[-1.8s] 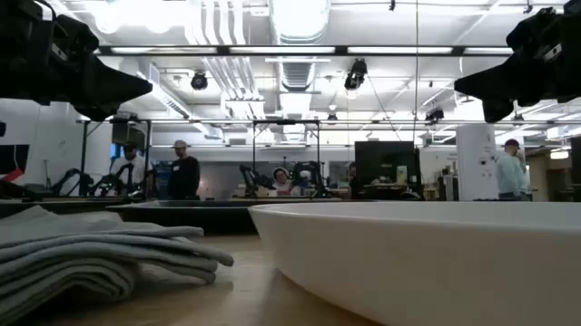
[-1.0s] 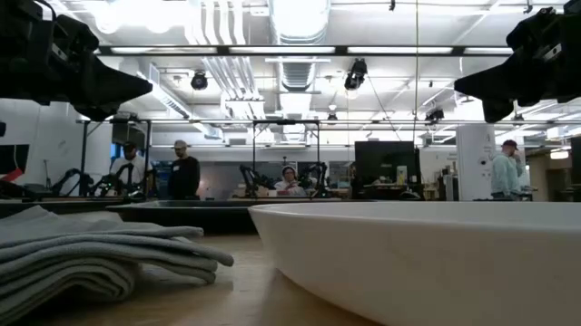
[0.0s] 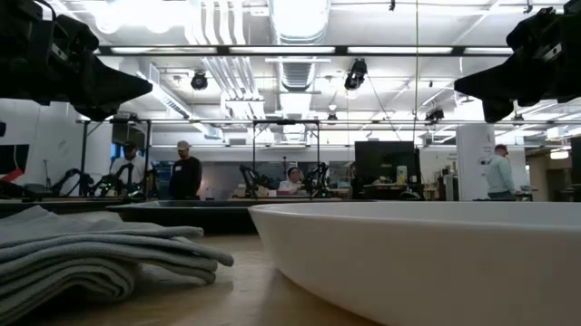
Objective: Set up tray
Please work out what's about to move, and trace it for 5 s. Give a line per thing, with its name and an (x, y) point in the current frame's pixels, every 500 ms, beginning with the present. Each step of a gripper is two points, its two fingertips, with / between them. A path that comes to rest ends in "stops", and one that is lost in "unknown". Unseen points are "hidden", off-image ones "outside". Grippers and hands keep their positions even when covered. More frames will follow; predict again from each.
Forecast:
robot's left gripper: (148, 91)/(148, 91) (148, 91)/(148, 91) (148, 91)/(148, 91) (149, 91)/(149, 91) (155, 50)/(152, 37) (179, 21)/outside (181, 25)/outside (140, 24)/outside outside outside outside

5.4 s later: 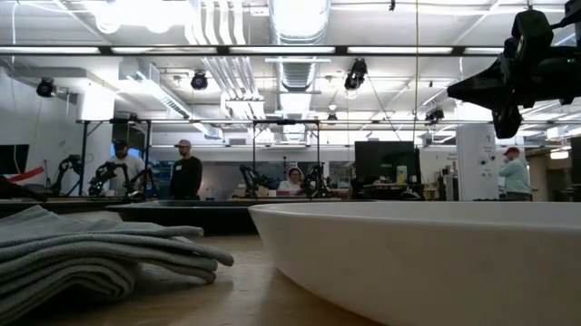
peach mug: hidden hidden hidden hidden hidden (53, 76) (123, 97) (195, 120) (221, 131) (208, 149) (196, 164)
robot's left gripper: outside outside outside outside outside outside (142, 71)/(142, 71) (209, 101)/(209, 101) (223, 116)/(223, 116) (217, 132)/(217, 132) (198, 153)/(198, 153)

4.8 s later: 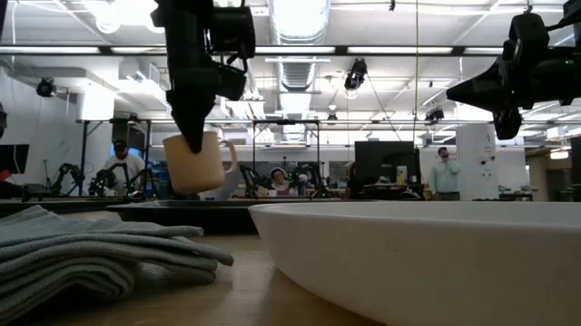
peach mug: (196, 163) (197, 166) (194, 181) stops
robot's left gripper: (198, 152)/(198, 152) (200, 156)/(200, 156) (196, 173)/(196, 173) (195, 174)/(195, 174) (195, 173)/(196, 173) (210, 152)/(212, 148) (247, 94)/(252, 84) (269, 47)/(267, 30) (268, 49)/(266, 30) (298, 30)/outside (318, 1)/outside

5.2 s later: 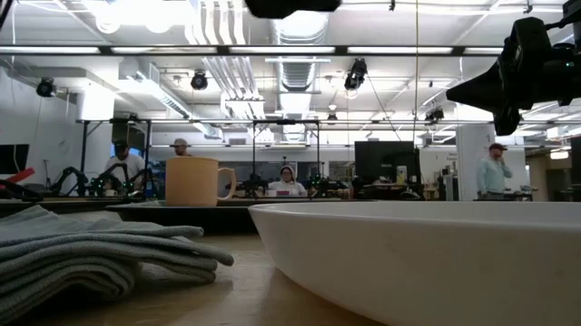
white plate: (449, 258) (449, 258) (449, 258) (449, 258) (449, 258) (466, 256) (490, 254) (493, 253) (496, 253) (499, 253) (499, 204)
robot's left gripper: outside (334, 12)/outside (354, 76)/(248, 60) (338, 184)/(217, 224) (356, 201)/(260, 261) (348, 204)/(310, 228) (378, 147)/(378, 147) (389, 132)/(373, 138) (398, 202)/(330, 261) (388, 213)/(362, 240) (385, 210)/(385, 210)

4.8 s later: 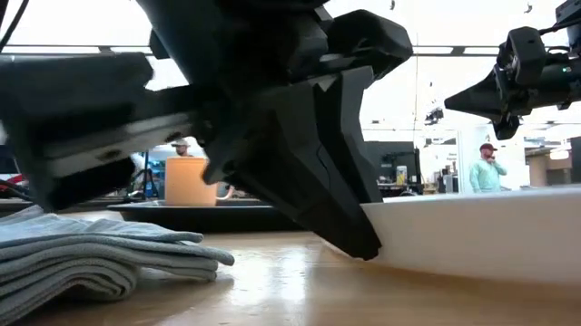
white plate: (504, 234) (489, 148) (469, 113) (424, 112) (365, 128) (318, 148) (305, 175) (295, 196) (293, 199) (291, 203) (290, 206)
robot's left gripper: (379, 224)/(378, 225) (425, 143)/(425, 143) (402, 105)/(402, 105) (353, 86)/(353, 86) (322, 114)/(322, 114) (309, 138)/(309, 138) (303, 173)/(303, 173) (291, 195)/(291, 195) (284, 209)/(284, 209) (270, 213)/(270, 213) (274, 195)/(267, 203)

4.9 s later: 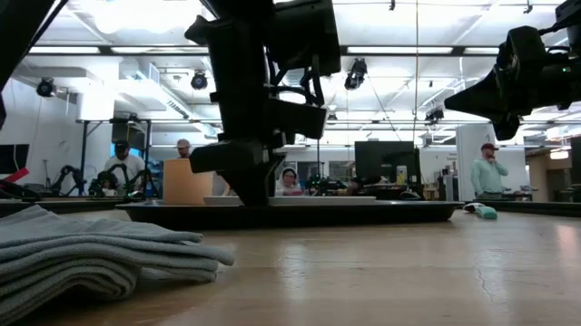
robot's left gripper: (269, 210)/(266, 215) (285, 120)/(282, 121) (271, 26)/(279, 13) (265, 1)/outside (256, 11)/outside (250, 28)/(254, 1) (231, 13)/outside (201, 42)/(200, 35) (170, 44)/(170, 43) (159, 59)/(158, 59) (159, 67)/(159, 67)
robot's right gripper: (444, 106)/(444, 106) (444, 106)/(444, 106) (444, 106)/(444, 106) (444, 105)/(444, 105) (445, 83)/(444, 86) (467, 15)/(451, 41) outside/(462, 20) outside/(461, 17) outside/(446, 8) outside outside

